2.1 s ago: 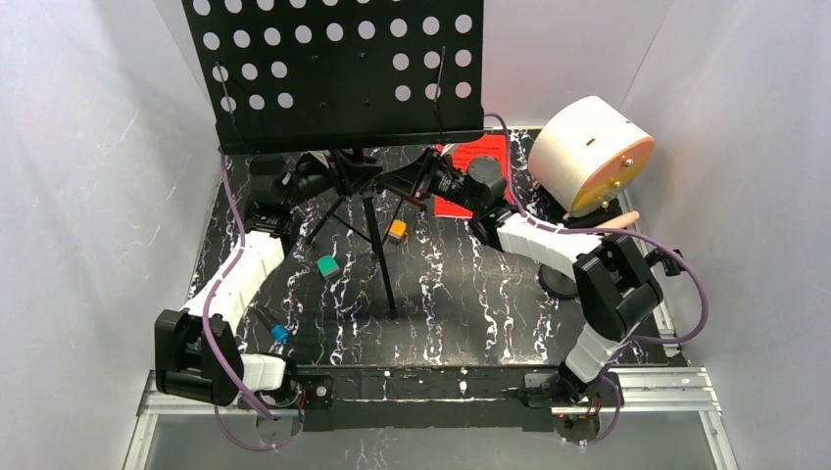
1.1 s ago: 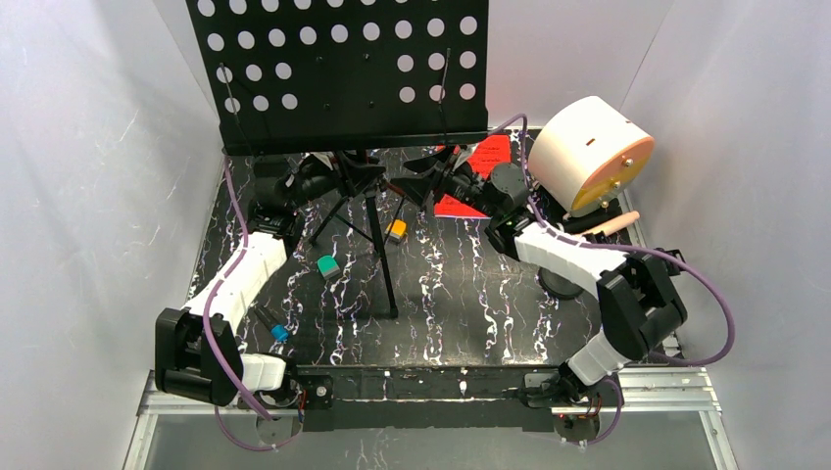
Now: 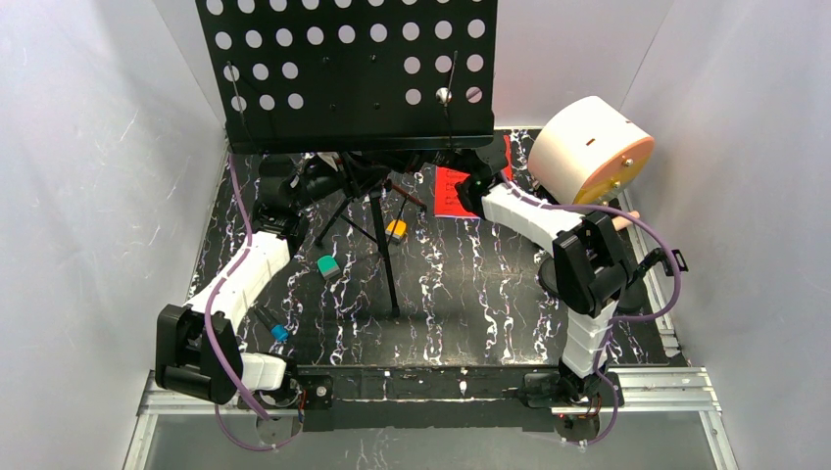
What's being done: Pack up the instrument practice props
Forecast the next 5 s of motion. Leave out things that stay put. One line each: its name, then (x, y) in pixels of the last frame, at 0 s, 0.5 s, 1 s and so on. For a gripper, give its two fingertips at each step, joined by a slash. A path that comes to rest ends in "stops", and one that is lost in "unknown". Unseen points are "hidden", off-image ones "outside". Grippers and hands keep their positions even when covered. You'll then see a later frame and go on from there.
black perforated music stand: (353, 117) (353, 119) (353, 119) (351, 119) (351, 119) (349, 119) (346, 121) stops
left gripper: (388, 171)/(375, 158) (386, 180)/(373, 164) (356, 166)/(338, 152) (328, 161)/(310, 130) (339, 159)/(323, 132) (345, 156)/(330, 132) (343, 160)/(327, 135) stops
right gripper: (377, 160)/(383, 145) (377, 161)/(383, 147) (377, 161)/(383, 147) (374, 160)/(381, 145) (374, 160)/(380, 145) (373, 160)/(379, 145) (382, 189)/(389, 170) (376, 238)/(392, 215) (377, 254)/(389, 237) stops

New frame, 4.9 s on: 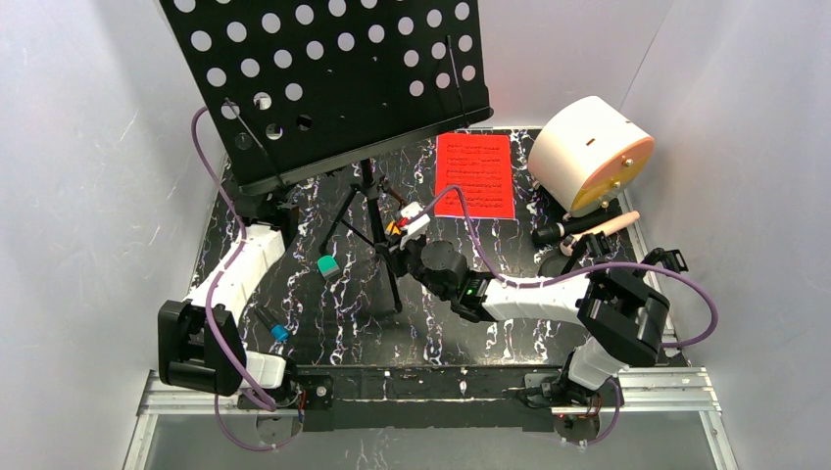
black perforated music stand: (339, 121) (347, 117) (342, 114) (320, 119) (311, 121) (301, 123) (296, 139) (307, 182) (319, 226) (321, 230) (327, 226)
left gripper: (340, 162)/(325, 140) (348, 165)/(332, 143) (343, 166)/(329, 143) (329, 173)/(315, 152) (324, 172)/(309, 152) (318, 172)/(303, 152) (316, 179)/(302, 160) (320, 198)/(312, 180) (324, 217)/(321, 200) (327, 223)/(327, 207) (331, 226)/(330, 212)
right gripper: (379, 252)/(388, 239) (382, 243)/(391, 230) (372, 239)/(382, 227) (368, 241)/(378, 230) (363, 238)/(374, 225) (359, 235)/(370, 222) (360, 242)/(372, 229) (370, 267)/(381, 253) (380, 292)/(390, 276) (377, 296)/(386, 279) (374, 292)/(383, 276)

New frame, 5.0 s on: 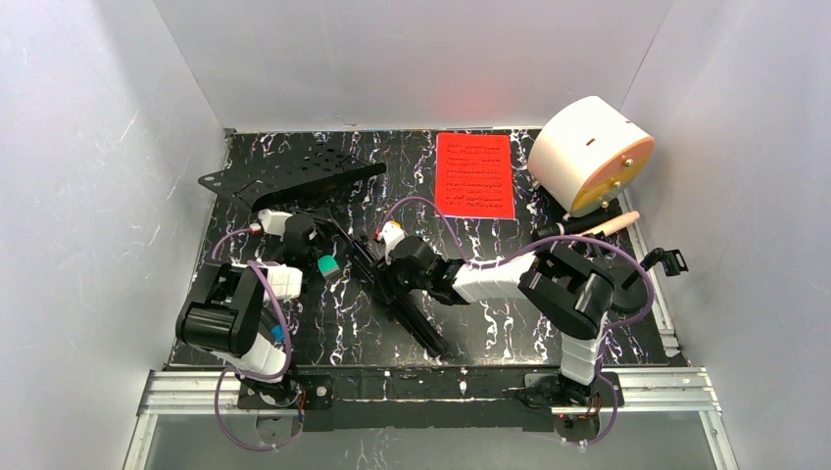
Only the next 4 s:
black perforated music stand: (327, 226) (334, 217) (339, 213) (339, 219) (338, 226) stops
left gripper: (331, 226)/(330, 213) (342, 252)/(346, 232) (340, 264)/(347, 240) (316, 264)/(319, 236) (289, 280)/(278, 246) (268, 293)/(251, 257) (239, 264)/(191, 266) (220, 256)/(165, 272) (179, 268)/(125, 296)
right gripper: (374, 292)/(383, 275) (381, 281)/(390, 266) (387, 275)/(395, 261) (387, 283)/(395, 267) (387, 293)/(394, 276) (397, 284)/(392, 258) (479, 233)/(479, 206) (551, 221)/(563, 183) (652, 221)/(705, 239)

